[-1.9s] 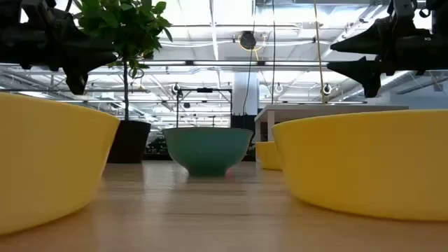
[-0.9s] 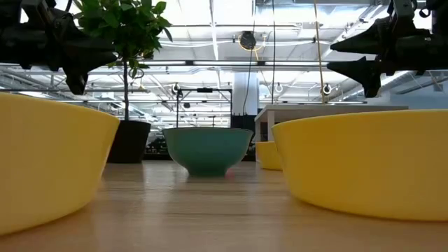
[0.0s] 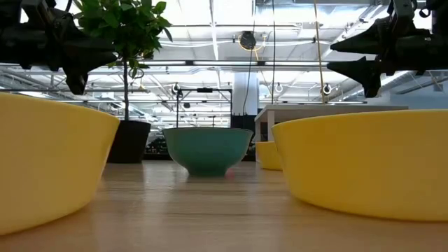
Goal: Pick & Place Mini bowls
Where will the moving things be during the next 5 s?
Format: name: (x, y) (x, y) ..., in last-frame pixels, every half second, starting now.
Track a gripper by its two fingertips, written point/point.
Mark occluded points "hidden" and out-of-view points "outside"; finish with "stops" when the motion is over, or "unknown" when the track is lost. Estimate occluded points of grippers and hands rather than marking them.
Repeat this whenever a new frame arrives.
robot's right gripper: (332, 54)/(329, 70) (332, 54)/(329, 70) (332, 48)/(329, 64) (336, 28)/(331, 47) (336, 26)/(331, 46) (332, 19)/(326, 40) (337, 54)/(336, 68) (377, 104)/(374, 113) (369, 140)/(369, 142) (380, 161)/(378, 159) (387, 147)/(387, 147)

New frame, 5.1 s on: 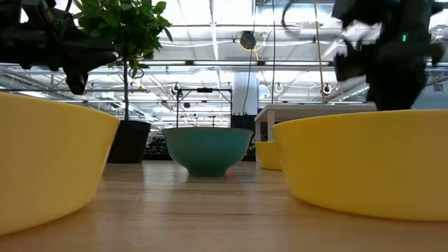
red mini bowl: hidden (320, 57) (339, 77) (349, 94) (354, 101) stops
yellow mini bowl: (285, 155) (285, 155) (285, 155) (285, 155) (285, 155) (285, 155) (285, 155) (285, 155) (285, 155) (280, 132) (275, 71)
robot's right gripper: (380, 129)/(380, 129) (315, 36)/(315, 36) (329, 77)/(329, 77) (339, 98)/(339, 98) (339, 102)/(341, 102) (323, 75)/(328, 78) (304, 16)/(298, 24) (300, 93)/(291, 99) (306, 156)/(296, 151) (298, 146)/(298, 146) (269, 42)/(269, 42)

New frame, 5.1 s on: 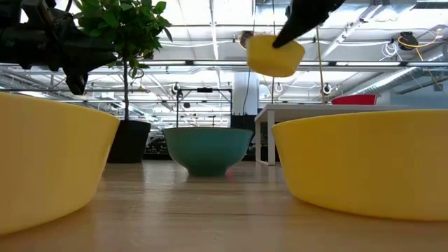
yellow mini bowl: (275, 56) (297, 81) (289, 99) (283, 102) stops
green footed bowl: hidden hidden hidden hidden hidden hidden hidden hidden hidden (447, 98) (389, 67)
robot's right gripper: (275, 47)/(275, 47) (286, 76)/(286, 76) (276, 95)/(276, 95) (267, 95)/(269, 95) (278, 64)/(283, 70) outside/(426, 12) outside outside outside outside (386, 46)/(386, 46)

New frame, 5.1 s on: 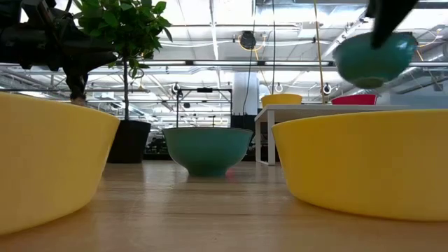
green footed bowl: (374, 59) (338, 83) (325, 92) stops
robot's right gripper: (368, 50)/(368, 50) (328, 79)/(328, 79) (319, 89)/(319, 89) (320, 87)/(324, 86) (272, 40)/(274, 48) (221, 92)/(224, 98) (211, 132)/(214, 127) (208, 139)/(212, 134) (216, 146)/(219, 141) (227, 157)/(228, 155) (212, 108)/(212, 108)

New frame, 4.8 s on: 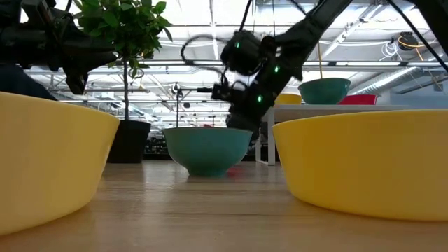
red mini bowl: (218, 143) (245, 66) (307, 46) (339, 70) (357, 90) (356, 97) stops
robot's left gripper: (118, 56)/(115, 48) (118, 56)/(115, 48) (118, 56)/(115, 48) (118, 56)/(115, 48) (118, 56)/(115, 48) (118, 56)/(115, 48) (118, 56)/(115, 48) (118, 44)/(115, 35) (120, 5)/outside (140, 20)/(132, 7) (195, 72)/(178, 60)
robot's right gripper: (220, 146)/(220, 146) (235, 44)/(235, 44) (310, 41)/(310, 41) (342, 72)/(342, 72) (340, 92)/(340, 92) (333, 91)/(338, 90) (314, 53)/(321, 56) (293, 10)/(297, 17) (284, 4)/(288, 13) (284, 6)/(288, 14) outside/(289, 7)

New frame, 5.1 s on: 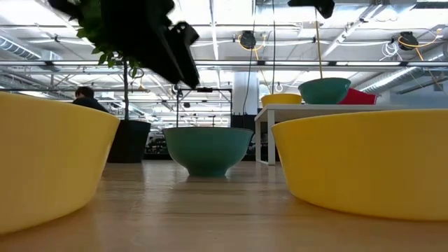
green footed bowl: (208, 150) (208, 150) (236, 124) (269, 147) (271, 151) (271, 151) (271, 151) (271, 151) (277, 139) (296, 112) (314, 85)
robot's left gripper: (204, 90)/(189, 86) (200, 152)/(195, 157) (237, 129)/(237, 129) (272, 150)/(271, 151) (272, 124)/(278, 127) (245, 44)/(259, 28) (215, 16)/outside (210, 16)/outside (206, 18)/outside stops
robot's right gripper: outside/(289, 2) outside outside outside outside (314, 5)/(308, 17) (317, 101)/(303, 101) (298, 148)/(285, 139) (291, 120)/(291, 119) (289, 8)/(289, 8) (307, 55)/(307, 55)

